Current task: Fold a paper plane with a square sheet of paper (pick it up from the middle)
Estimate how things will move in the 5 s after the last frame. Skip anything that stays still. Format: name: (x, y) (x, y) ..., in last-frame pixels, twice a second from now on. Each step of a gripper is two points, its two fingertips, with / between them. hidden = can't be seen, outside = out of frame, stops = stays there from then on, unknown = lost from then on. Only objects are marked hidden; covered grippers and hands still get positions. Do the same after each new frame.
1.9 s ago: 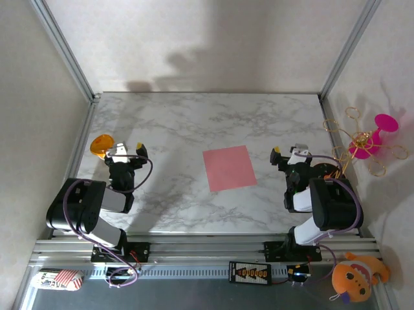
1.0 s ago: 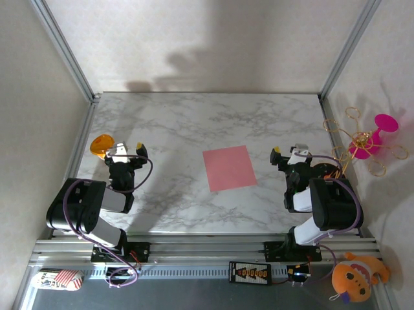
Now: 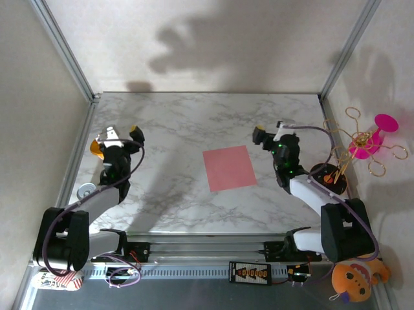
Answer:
pink square paper sheet: (230, 169) (230, 169) (228, 169) (212, 153) stops
robot's left gripper: (112, 136)/(133, 127) (135, 142)/(153, 133) (141, 140)/(158, 131) (142, 137)/(159, 127) (155, 140)/(173, 132) (190, 146)/(210, 146) (204, 145)/(223, 148) (205, 149)/(224, 153) (202, 148)/(222, 152) stops
robot's right gripper: (259, 127)/(281, 130) (217, 159)/(235, 159) (205, 169)/(222, 170) (190, 146)/(206, 154) (209, 135)/(225, 144) (233, 136)/(252, 144) (249, 134)/(270, 142) (253, 135)/(274, 143) (253, 136)/(274, 144) stops

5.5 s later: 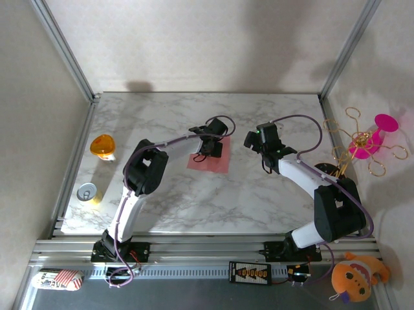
pink square paper sheet: (210, 153) (213, 153) (212, 158) (207, 166) (206, 166) stops
robot's left gripper: (204, 150)/(217, 152) (207, 144)/(213, 144) (208, 158)/(212, 157) (201, 165)/(204, 163) (201, 165)/(204, 164) (191, 165)/(202, 161) (191, 166)/(201, 163) (190, 166)/(197, 165) stops
robot's right gripper: (252, 138)/(273, 147) (251, 136)/(270, 146) (236, 139)/(249, 146) (217, 161)/(219, 162) (214, 166)/(215, 167) (214, 166)/(215, 166) (212, 165)/(215, 166) (217, 155)/(222, 158) (218, 158)/(222, 160) (217, 161)/(220, 162) (210, 163)/(212, 164)

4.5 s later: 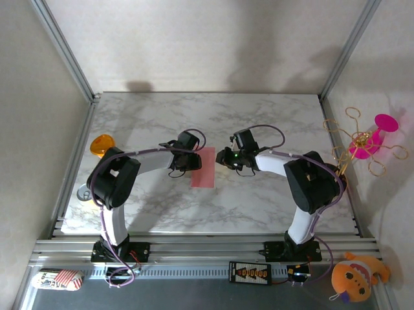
robot's left gripper: (190, 167)/(197, 166) (190, 167)/(197, 166) (190, 167)/(197, 166) (188, 164)/(198, 162) (199, 157)/(204, 155) (205, 164)/(208, 163) (199, 166)/(201, 165) (190, 164)/(191, 163) (198, 170)/(200, 170) (190, 170)/(192, 169) (197, 174)/(198, 174)
robot's right gripper: (217, 161)/(220, 163) (209, 163)/(212, 164) (209, 167)/(211, 168) (211, 169)/(212, 169) stops

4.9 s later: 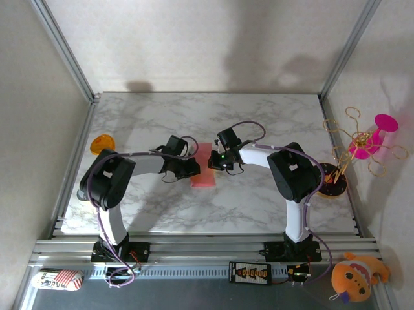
robot's left gripper: (198, 174)/(199, 173) (186, 178)/(187, 177) (197, 179)/(198, 179) (188, 185)/(189, 185) (200, 158)/(200, 158) (184, 158)/(185, 157) (198, 153)/(199, 153) (190, 154)/(191, 154) (196, 146)/(197, 146) (192, 149)/(194, 149) (181, 143)/(182, 142)

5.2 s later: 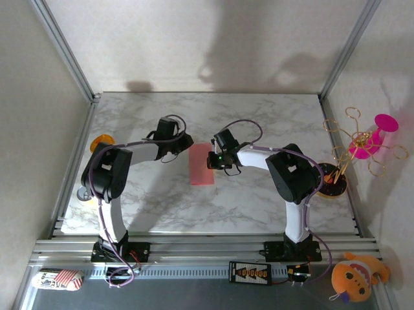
robot's left gripper: (191, 143)/(192, 142) (190, 146)/(191, 145) (178, 141)/(180, 140) (196, 149)/(197, 149) stops
robot's right gripper: (212, 169)/(212, 169) (212, 167)/(213, 167) (215, 162)/(215, 162) (214, 161)/(214, 161) (208, 154)/(210, 154) (201, 162)/(201, 162) (194, 161)/(195, 161) (197, 167)/(197, 167) (199, 173)/(200, 173) (203, 180)/(203, 180) (204, 173)/(204, 173)

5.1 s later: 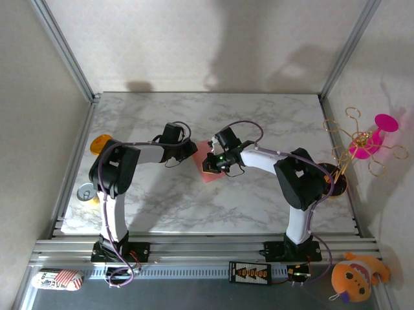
robot's left gripper: (196, 151)/(197, 150) (195, 151)/(197, 150) (189, 145)/(191, 143) (168, 133)/(176, 128) (159, 147)/(171, 137) (167, 151)/(181, 141) (194, 149)/(203, 143) (201, 151)/(206, 147) (198, 155)/(202, 150) stops
robot's right gripper: (203, 171)/(203, 171) (203, 175)/(204, 175) (204, 174)/(204, 174) (199, 156)/(205, 156) (199, 154)/(207, 152) (203, 151)/(211, 152) (217, 143)/(226, 146) (221, 161)/(229, 166) (216, 167)/(223, 172) (214, 176)/(220, 181) (213, 177)/(218, 181)

